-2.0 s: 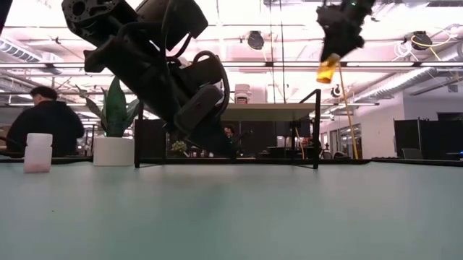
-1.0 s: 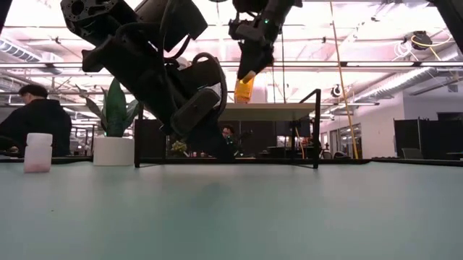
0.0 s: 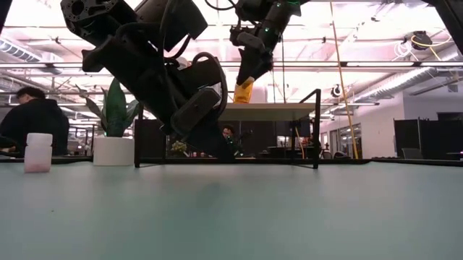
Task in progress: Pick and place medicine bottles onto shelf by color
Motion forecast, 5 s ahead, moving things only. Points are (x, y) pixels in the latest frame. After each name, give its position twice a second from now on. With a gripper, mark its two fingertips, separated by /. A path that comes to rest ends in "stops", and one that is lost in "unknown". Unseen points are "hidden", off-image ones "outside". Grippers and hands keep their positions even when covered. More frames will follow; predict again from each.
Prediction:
small white bottle with pink pills: (38, 153) (38, 153) (38, 153) (38, 153) (38, 153) (38, 153) (38, 153) (38, 153) (38, 153) (60, 152) (87, 152)
robot's left gripper: (222, 155)/(234, 160) (222, 156)/(233, 160) (206, 168)/(218, 173) (213, 163)/(230, 162) (279, 54)/(306, 14) (133, 32)/(148, 11) (24, 101)/(40, 100) outside/(1, 130) outside/(28, 172) (25, 166)/(53, 169) (46, 168)/(58, 170)
robot's right gripper: (240, 83)/(244, 86) (239, 83)/(245, 86) (269, 41)/(272, 50) (291, 64)/(285, 75) (356, 45)/(326, 69) (349, 43)/(323, 67) (350, 44)/(324, 69) (350, 44)/(324, 69) (351, 49)/(325, 73) stops

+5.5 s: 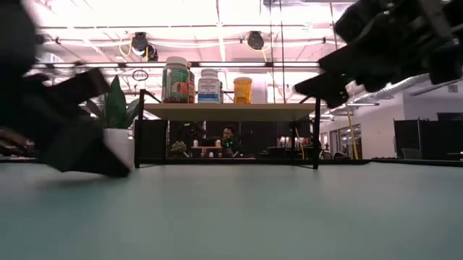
small white bottle with pink pills: (114, 151) (175, 146) (235, 142) (247, 141) (247, 140) (271, 67) (278, 62) (274, 90) (275, 96) stops
robot's left gripper: (121, 169)/(128, 174) (229, 146)/(233, 145) (261, 162)/(268, 166) (258, 165)/(265, 168) (229, 172)/(242, 172) (220, 164)/(237, 164) (226, 159)/(245, 158) (220, 164)/(238, 164) (221, 164)/(239, 163) (220, 164)/(238, 164) (217, 140)/(233, 137)
robot's right gripper: (318, 66)/(298, 89) (260, 88)/(248, 104) (247, 117)/(235, 129) (244, 124)/(238, 130) (260, 130)/(253, 134) (276, 55)/(272, 60) (276, 54)/(278, 56) (275, 95)/(276, 96) (276, 91)/(277, 92) (272, 85)/(274, 87) (288, 43)/(289, 49)

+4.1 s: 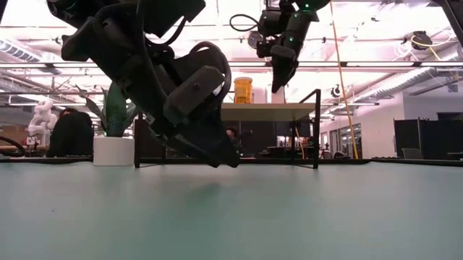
robot's left gripper: (221, 164)/(239, 163) (220, 161)/(239, 161) (215, 120)/(228, 115) (176, 89)/(177, 89) (128, 55)/(127, 54) (110, 48)/(110, 48) (130, 54)/(130, 54) (130, 70)/(130, 70) (128, 77)/(128, 77) (113, 84)/(113, 84) (114, 88)/(114, 88)
robot's right gripper: (274, 91)/(275, 92) (273, 77)/(276, 80) (291, 34)/(292, 43) (333, 16)/(318, 36) (364, 1)/(354, 11) (372, 6)/(371, 6) (394, 5)/(394, 5) (407, 8)/(407, 8) (389, 49)/(389, 49) (389, 56)/(389, 56) (383, 69)/(383, 69)

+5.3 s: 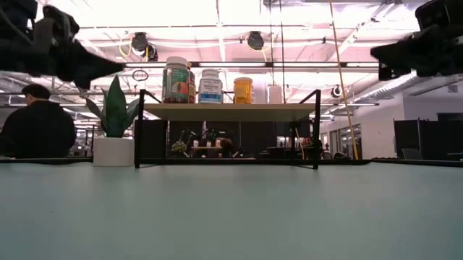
robot's left gripper: (124, 70)/(124, 69) (117, 79)/(116, 79) (111, 72)/(110, 71) stops
robot's right gripper: (375, 61)/(375, 61) (373, 73)/(373, 73) (373, 76)/(373, 76) (371, 73)/(371, 73) (368, 46)/(368, 46) stops

